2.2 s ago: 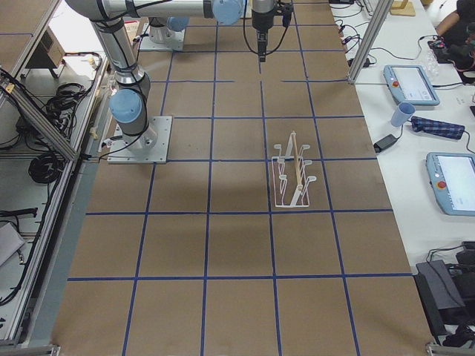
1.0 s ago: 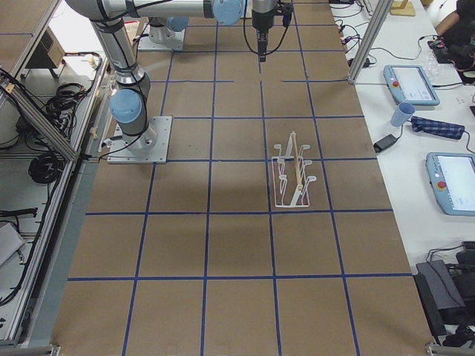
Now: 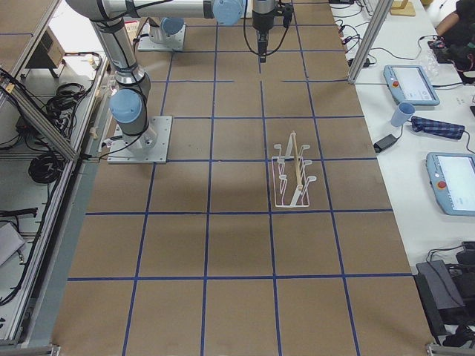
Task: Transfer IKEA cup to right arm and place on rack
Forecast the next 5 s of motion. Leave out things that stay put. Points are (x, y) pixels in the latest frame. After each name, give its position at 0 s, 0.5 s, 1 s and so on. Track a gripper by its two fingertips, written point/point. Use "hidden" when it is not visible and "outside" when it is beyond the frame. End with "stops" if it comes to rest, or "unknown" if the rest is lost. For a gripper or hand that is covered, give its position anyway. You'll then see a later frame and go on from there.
robot's left gripper: outside outside (266, 6)/(266, 6) (264, 7)/(264, 7) (260, 8)/(260, 8) (254, 6)/(254, 5) (251, 7)/(251, 6) (251, 6)/(251, 5) (251, 6)/(251, 5) (250, 10)/outside (251, 7)/outside
robot's right gripper: (264, 47)/(263, 62) (267, 46)/(265, 63) (270, 36)/(264, 57) (267, 18)/(255, 41) (267, 2)/(252, 24) outside/(251, 17) outside/(248, 11) outside/(245, 9) outside/(246, 7) stops

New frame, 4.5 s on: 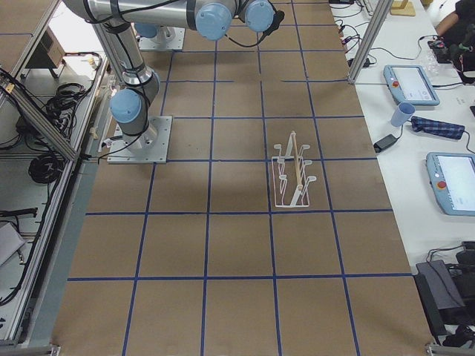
yellow cup: hidden hidden hidden (256, 29) (266, 66) (276, 103) (281, 125) (281, 134) (280, 142) (280, 147) (279, 151)
robot's left gripper: (250, 10)/outside (251, 7)/outside (256, 7)/outside (255, 14)/outside (252, 25)/(253, 19) (254, 12)/(254, 17) outside outside outside outside outside
robot's right gripper: outside/(247, 6) outside/(249, 7) outside/(250, 15) (264, 23)/(257, 39) (271, 59)/(267, 73) (280, 92)/(280, 103) (285, 115)/(286, 126) (284, 129)/(286, 140) (283, 132)/(285, 144) (284, 138)/(286, 151) (286, 138)/(288, 153)

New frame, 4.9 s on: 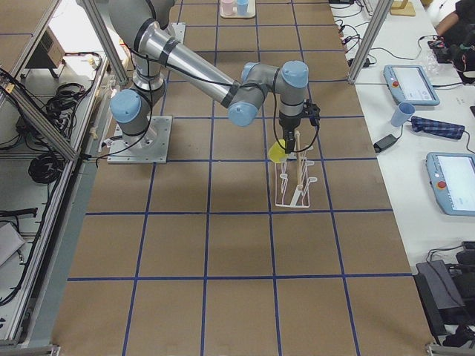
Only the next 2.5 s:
robot's right gripper: (286, 139)/(288, 153) (281, 126)/(284, 143) (269, 94)/(271, 111) (259, 57)/(262, 73) (258, 40)/(258, 54) (259, 36)/(259, 51)

